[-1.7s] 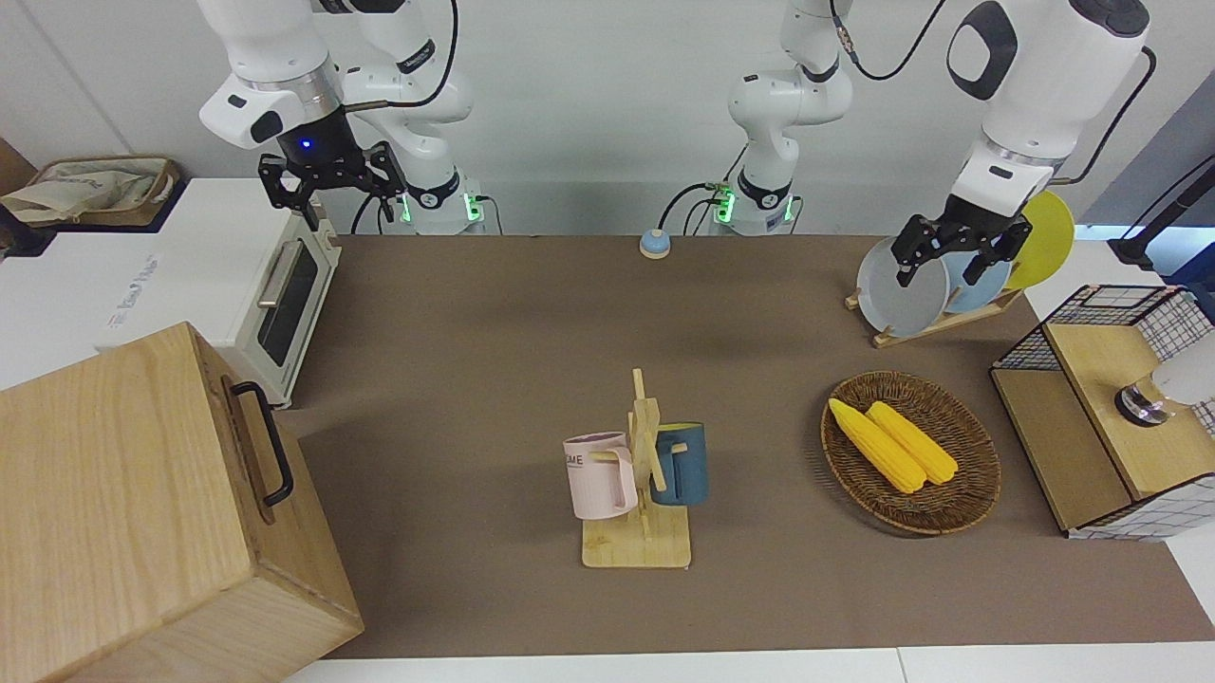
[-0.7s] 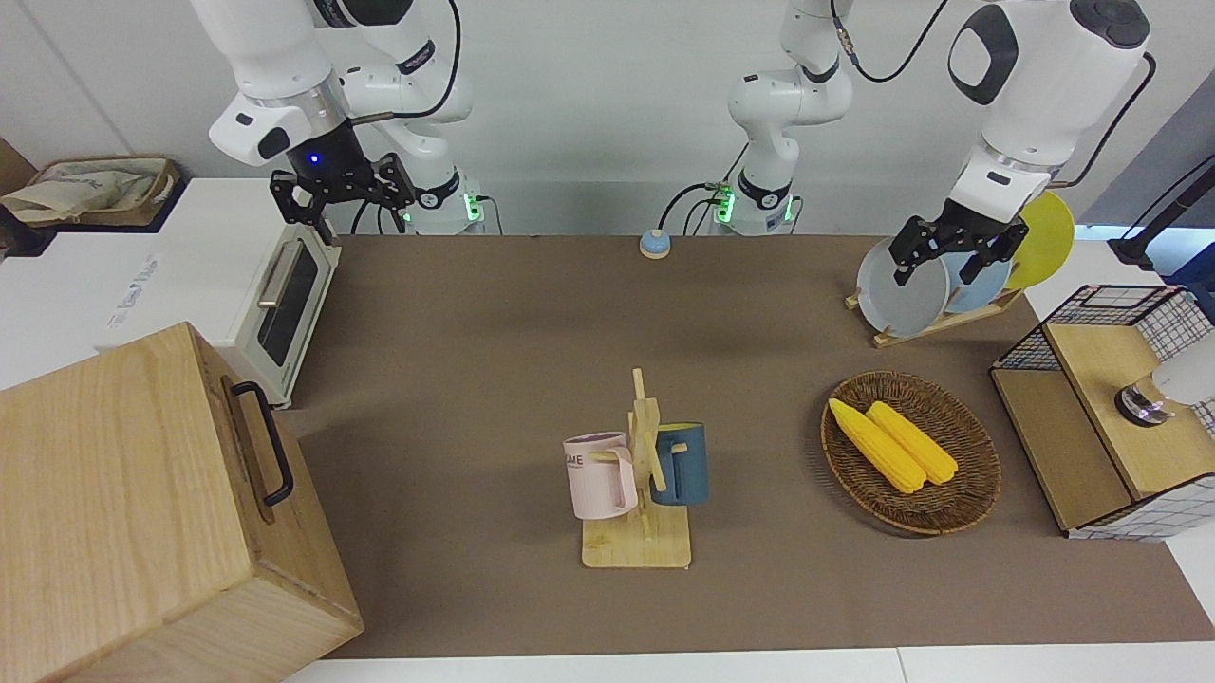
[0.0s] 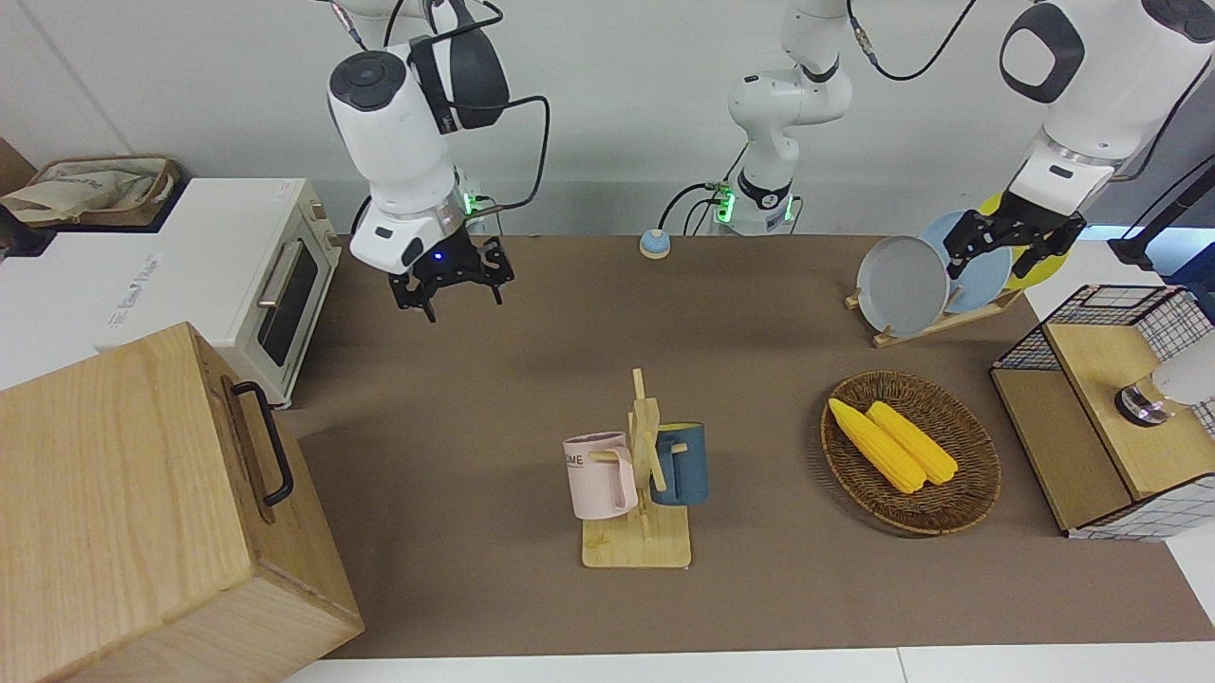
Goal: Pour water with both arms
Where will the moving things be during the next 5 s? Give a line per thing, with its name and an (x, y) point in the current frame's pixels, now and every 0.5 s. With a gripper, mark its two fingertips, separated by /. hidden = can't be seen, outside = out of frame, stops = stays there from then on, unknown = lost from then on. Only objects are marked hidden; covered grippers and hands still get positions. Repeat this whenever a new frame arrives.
pink mug: (600, 476) (600, 476) (600, 476) (600, 476) (600, 476) (600, 476) (599, 478) (598, 478) (588, 481) (573, 484) (537, 490)
left gripper: (431, 321)/(499, 304) (468, 368)/(533, 348) (505, 415)/(567, 392) (523, 444)/(585, 420) (535, 460)/(583, 436) (551, 464)/(570, 451) (556, 464)/(566, 457) (555, 466)/(564, 459) (544, 469)/(553, 462) (529, 473)/(537, 465) (493, 479)/(502, 471)
right gripper: (951, 277)/(1018, 277) (1007, 268)/(1071, 272) (1063, 258)/(1124, 268) (1108, 258)/(1170, 262) (1131, 265)/(1190, 272) (1154, 300)/(1200, 295) (1162, 333)/(1206, 320) (1155, 350)/(1206, 337) (1152, 364)/(1202, 348) (1151, 377)/(1198, 357) (1160, 386)/(1196, 364)

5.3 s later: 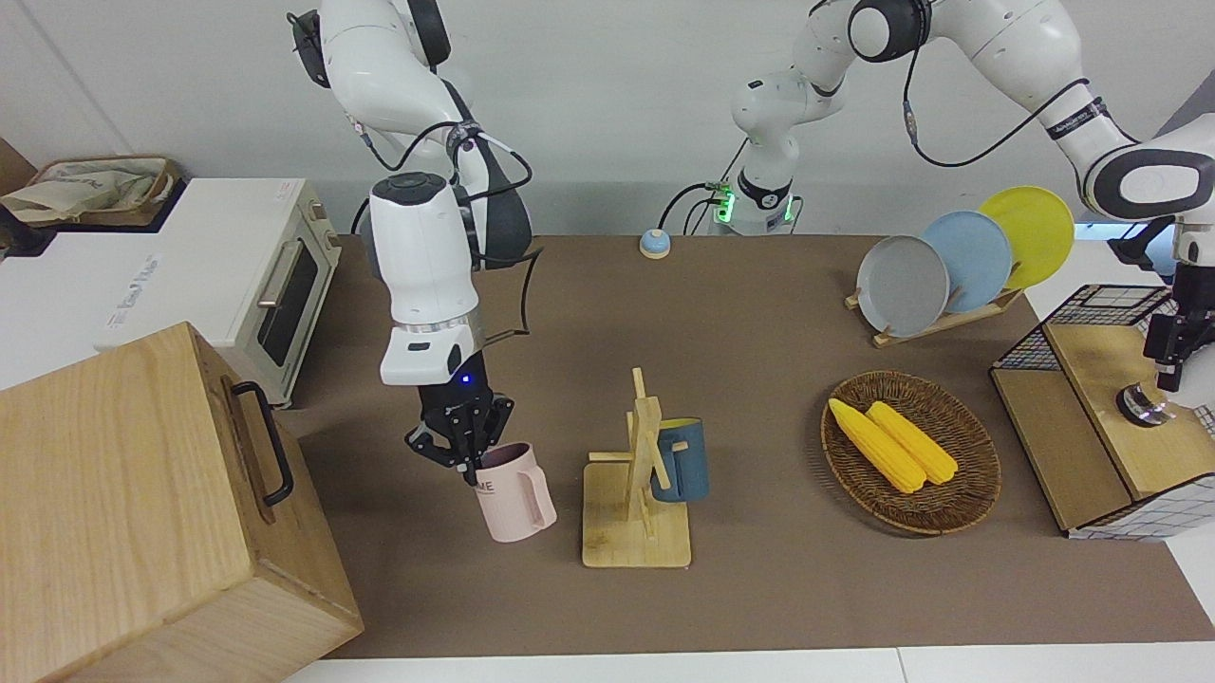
pink mug: (513, 493) (495, 490) (484, 438) (540, 393) (599, 349) (670, 325) (720, 317) (733, 318) stops
white bottle with silver cap: (1179, 379) (1179, 379) (1185, 379) (1191, 350) (1195, 318) (1183, 275) (1156, 251) (1107, 243) (1042, 253) (996, 257) (943, 252)
left gripper: (469, 482)/(478, 474) (452, 479)/(461, 471) (448, 433)/(458, 423) (515, 383)/(525, 374) (585, 336)/(595, 329) (667, 314)/(676, 308) (720, 308)/(729, 302) (732, 310)/(743, 304) (728, 311)/(745, 306) (682, 306)/(720, 310) (559, 305)/(621, 313)
right gripper: (1167, 389)/(1196, 366) (1177, 396)/(1194, 370) (1183, 395)/(1200, 370) (1196, 363)/(1207, 340) (1207, 329)/(1213, 309) (1195, 285)/(1207, 266) (1154, 264)/(1171, 240) (1070, 267)/(1099, 239) (1006, 272)/(1037, 246) (964, 274)/(998, 250) (910, 267)/(951, 247)

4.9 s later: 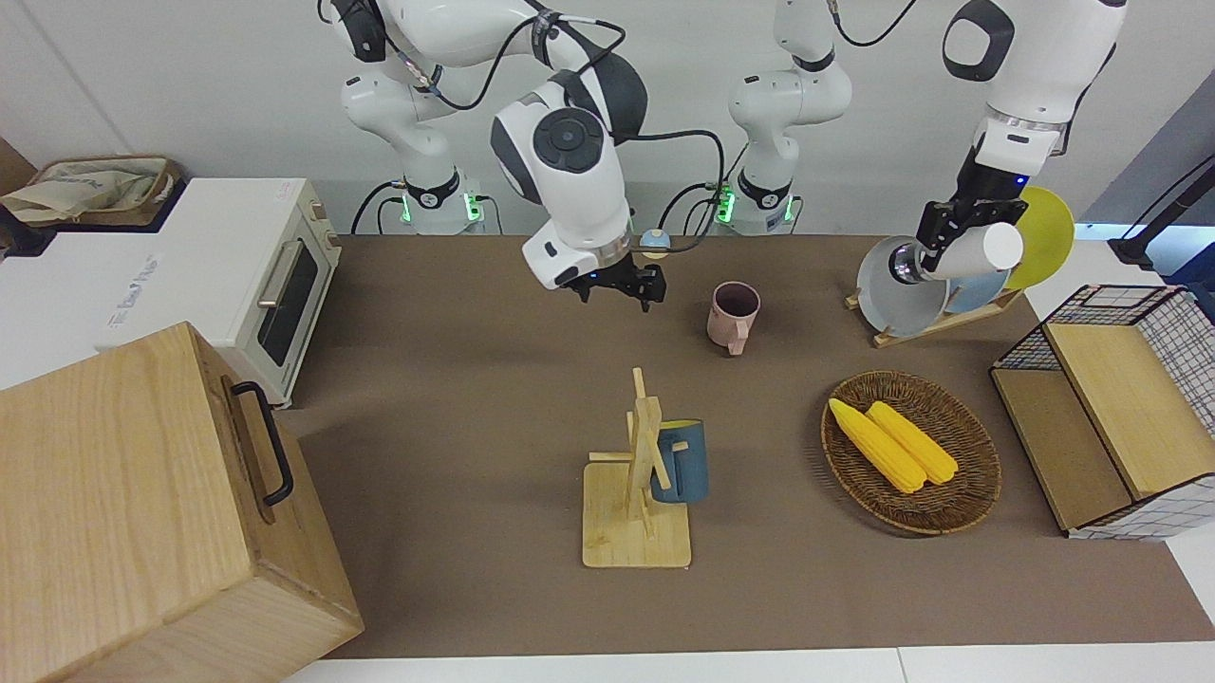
white bottle with silver cap: (961, 254) (893, 245) (850, 239) (810, 233) (769, 228) (759, 237) (753, 247) (748, 254) stops
left gripper: (585, 302)/(645, 311) (487, 312)/(553, 316) (426, 303)/(495, 306) (368, 293)/(440, 294) (309, 283)/(385, 283) (292, 285)/(369, 283) (277, 278)/(355, 274) (273, 271)/(353, 268) stops
right gripper: (928, 269)/(968, 249) (859, 261)/(904, 241) (819, 251)/(865, 237) (780, 242)/(829, 232) (742, 233)/(792, 228) (736, 240)/(784, 234) (730, 248)/(777, 243) (725, 251)/(772, 249) (723, 253)/(769, 253) stops

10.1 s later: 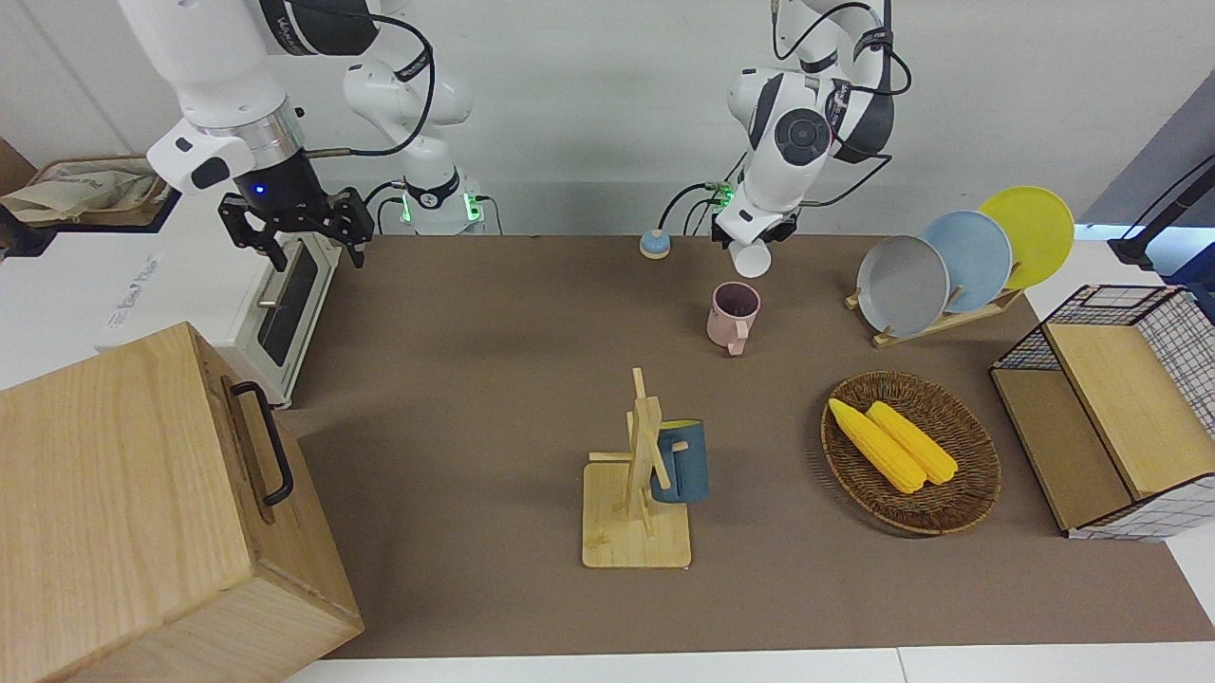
white bottle with silver cap: (750, 250) (743, 252) (763, 262) (793, 267) (841, 279) (910, 289) (990, 289) (1077, 279) (1151, 276) (1188, 301) (1200, 317)
right gripper: (727, 247)/(773, 247) (718, 252)/(766, 247) (740, 264)/(784, 252) (771, 274)/(811, 258) (818, 291)/(851, 271) (888, 306)/(910, 282) (967, 311)/(983, 282) (1052, 305)/(1067, 275) (1128, 304)/(1144, 274) (1186, 313)/(1198, 286) (1200, 321)/(1212, 298)

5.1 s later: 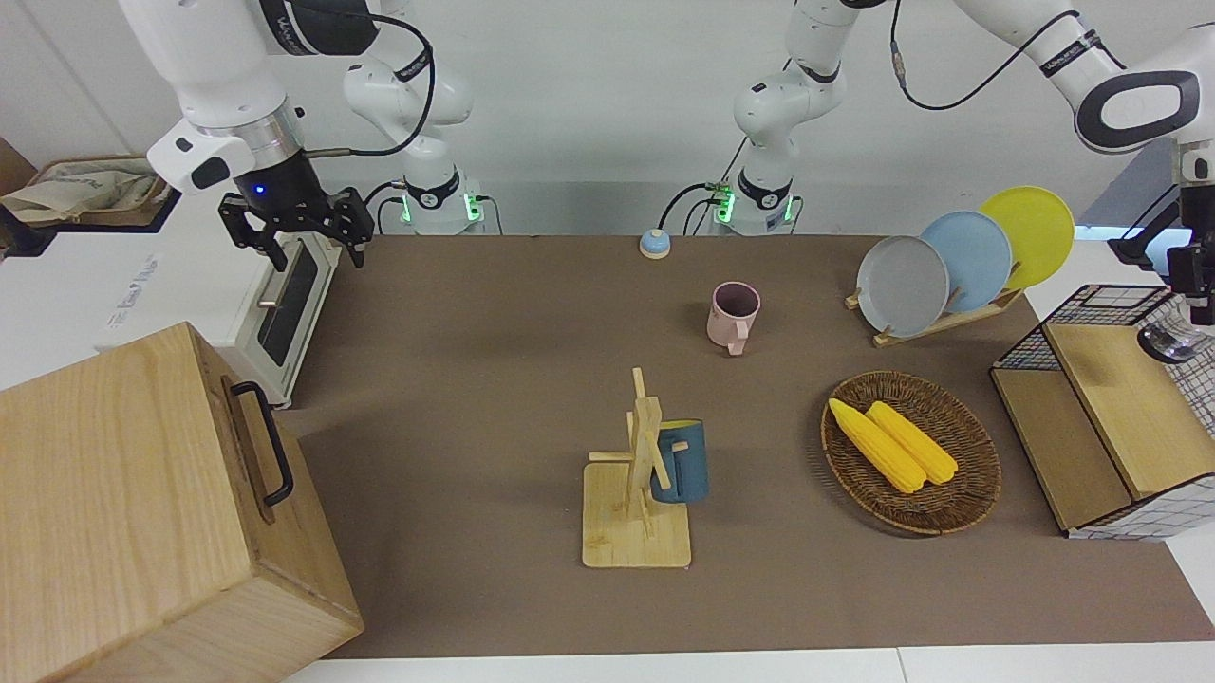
white bottle with silver cap: (1202, 319) (1205, 337) (1200, 362) (1191, 371) stops
right gripper: (1202, 323)/(1213, 300) (1203, 343)/(1213, 320) (1198, 368)/(1211, 343) (1185, 377)/(1202, 353) (1177, 383)/(1199, 359) (1171, 380)/(1205, 359) (1178, 376)/(1209, 353) (1174, 350)/(1210, 332) (1164, 311)/(1208, 301) (1121, 288)/(1173, 283) (1041, 282)/(1098, 279)

